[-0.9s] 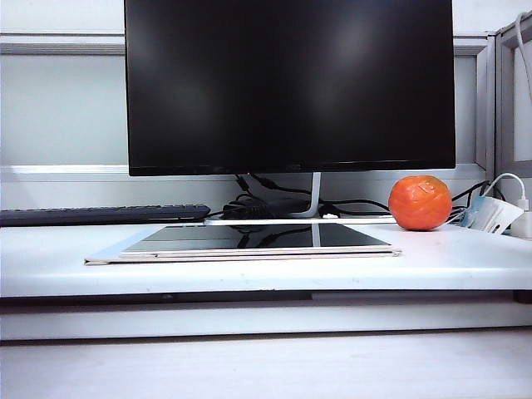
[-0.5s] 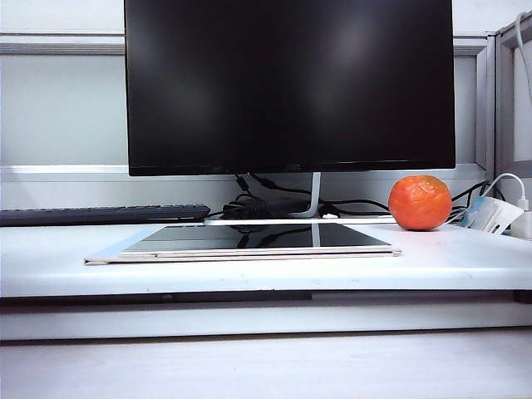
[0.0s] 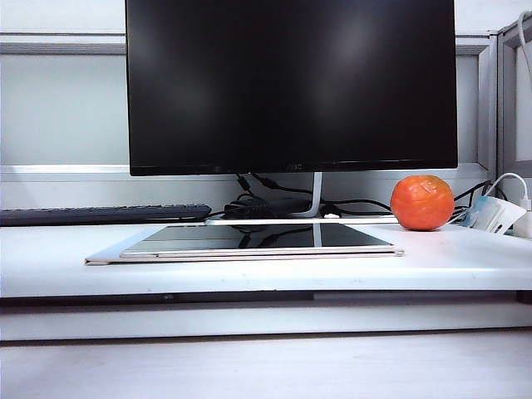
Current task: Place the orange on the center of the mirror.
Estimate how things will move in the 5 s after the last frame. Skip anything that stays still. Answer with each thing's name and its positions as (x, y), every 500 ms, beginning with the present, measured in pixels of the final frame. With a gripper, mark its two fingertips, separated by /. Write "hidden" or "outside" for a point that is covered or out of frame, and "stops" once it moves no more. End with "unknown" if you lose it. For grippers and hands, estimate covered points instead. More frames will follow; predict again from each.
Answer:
orange: (420, 203) (420, 203) (420, 203) (413, 199) (299, 176) (274, 196) (274, 202) (271, 201) stops
robot's left gripper: outside (16, 120)/(16, 120) (21, 119)/(21, 119) (21, 119)/(21, 119) outside outside (4, 124)/(4, 124) (4, 124)/(4, 124) outside outside outside
robot's right gripper: outside (454, 69)/(521, 86) (384, 160)/(435, 167) (383, 197)/(422, 199) (256, 152)/(290, 172) (244, 188)/(283, 202) (241, 188)/(280, 202) (228, 157)/(278, 178) outside outside outside

